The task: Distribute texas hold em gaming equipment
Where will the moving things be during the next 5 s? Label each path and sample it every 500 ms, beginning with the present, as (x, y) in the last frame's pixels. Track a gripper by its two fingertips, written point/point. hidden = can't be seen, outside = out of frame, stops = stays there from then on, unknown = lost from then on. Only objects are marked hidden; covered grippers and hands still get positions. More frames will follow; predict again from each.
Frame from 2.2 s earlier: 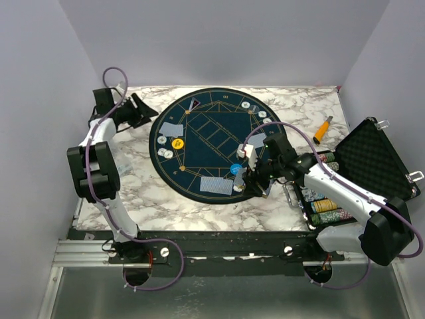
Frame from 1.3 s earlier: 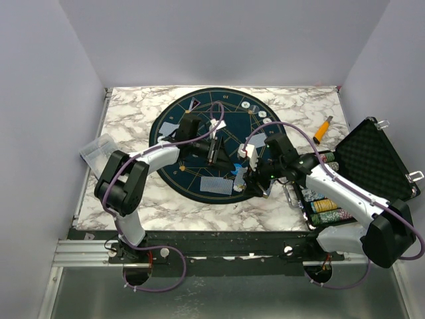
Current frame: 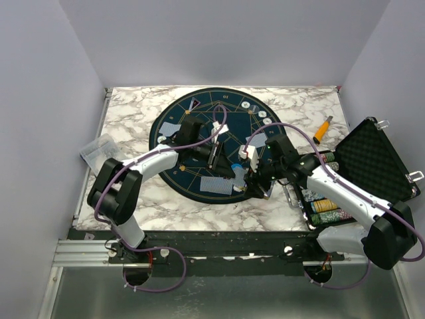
blue-backed playing card: (240, 177) (240, 176) (235, 172) (216, 151) (234, 142) (256, 135) (258, 141) stops
left gripper: (235, 175)/(234, 178) (240, 178)/(239, 181) (231, 174)/(230, 176) (213, 152)/(213, 154) (234, 144)/(234, 146) (253, 133)/(252, 135) (252, 127)/(244, 134) (242, 122)/(228, 128) (227, 138)/(215, 142) (232, 162)/(224, 165) (241, 171)/(237, 174)

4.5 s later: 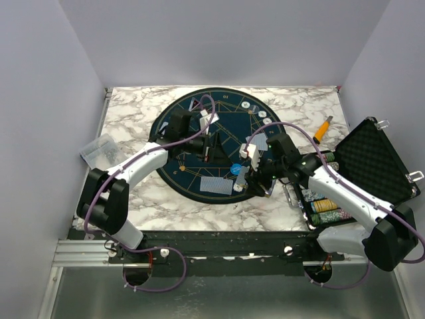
red-suit playing card with blue back: (243, 176) (243, 177) (240, 175) (239, 175) (234, 172) (218, 163) hidden (198, 108) (196, 113) (195, 117) (195, 118)
left gripper: (232, 162)/(224, 165) (241, 171)/(237, 174) (240, 171)/(238, 173) (240, 171)/(239, 173) (231, 166)/(231, 167) (210, 153)/(209, 155) (186, 132)/(186, 134) (191, 117)/(191, 119) (193, 114)/(193, 116) (195, 116)/(192, 120) (200, 117)/(191, 122)

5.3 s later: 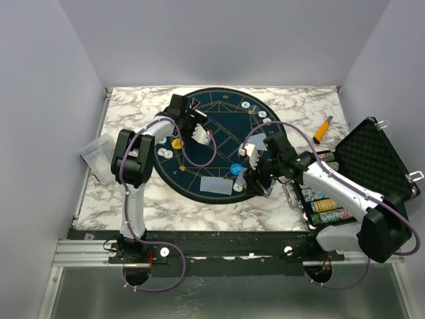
red-suit playing card with blue back: (243, 177) (243, 177) (243, 176) (244, 175) (244, 175) (242, 177) (242, 177) (227, 168) (210, 157) hidden (193, 132)
left gripper: (203, 117)/(191, 124) (205, 126)/(192, 133) (222, 154)/(211, 158) (243, 174)/(239, 176) (246, 178)/(245, 180) (241, 177)/(240, 179) (243, 175)/(242, 177) (225, 164)/(223, 166) (206, 153)/(205, 155) (187, 142)/(186, 144) (190, 134)/(189, 136)

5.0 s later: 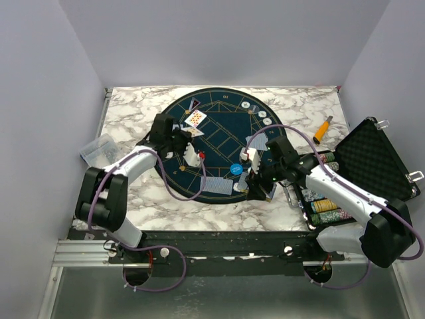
red-suit playing card with blue back: (193, 132) (203, 120) (205, 125) (205, 128) (205, 129) (205, 129) hidden (205, 129) stops
red-suit playing card with blue back: (244, 181) (244, 181) (244, 181) (244, 181) (244, 180) (244, 179) (244, 179) (244, 179) (242, 179) (241, 178) (234, 174)
left gripper: (190, 134)/(189, 136) (201, 122)/(201, 124) (204, 125)/(203, 127) (207, 128)/(200, 134) (199, 127)/(188, 136) (215, 147)/(206, 155) (239, 170)/(235, 175) (247, 178)/(245, 181) (244, 175)/(242, 177) (242, 172)/(241, 174) (232, 168)/(230, 170)

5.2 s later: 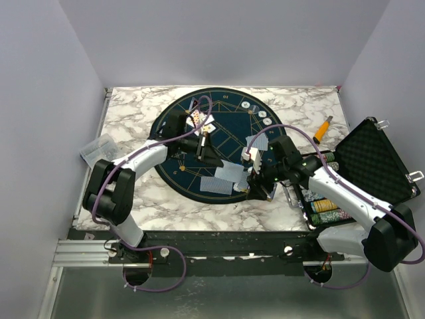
red-suit playing card with blue back: (229, 171) (201, 155) (193, 145) (207, 135) (216, 131) (216, 135) stops
left gripper: (224, 165)/(222, 167) (197, 152)/(196, 154) (187, 147)/(187, 149) (206, 138)/(205, 140) (216, 134)/(215, 136) (217, 138)/(214, 141) (218, 143)/(207, 149) (200, 132)/(182, 144) (212, 157)/(195, 162) (239, 172)/(228, 176) (249, 177)/(245, 180)

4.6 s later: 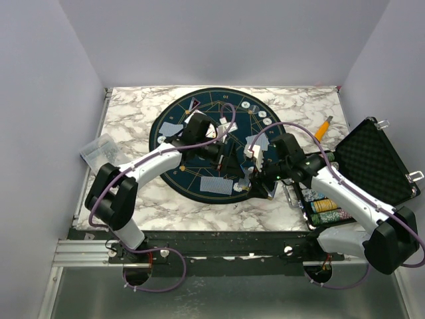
blue-backed playing card: (245, 177) (245, 177) (240, 179) (237, 178) (223, 164) (224, 154) (228, 146) stops
left gripper: (244, 175)/(234, 179) (250, 178)/(248, 181) (238, 177)/(237, 179) (233, 175)/(233, 177) (220, 162)/(219, 164) (221, 152)/(220, 154) (226, 144)/(225, 146) (228, 138)/(222, 144) (226, 140)/(215, 149) (236, 160)/(231, 167) (248, 173)/(244, 177)

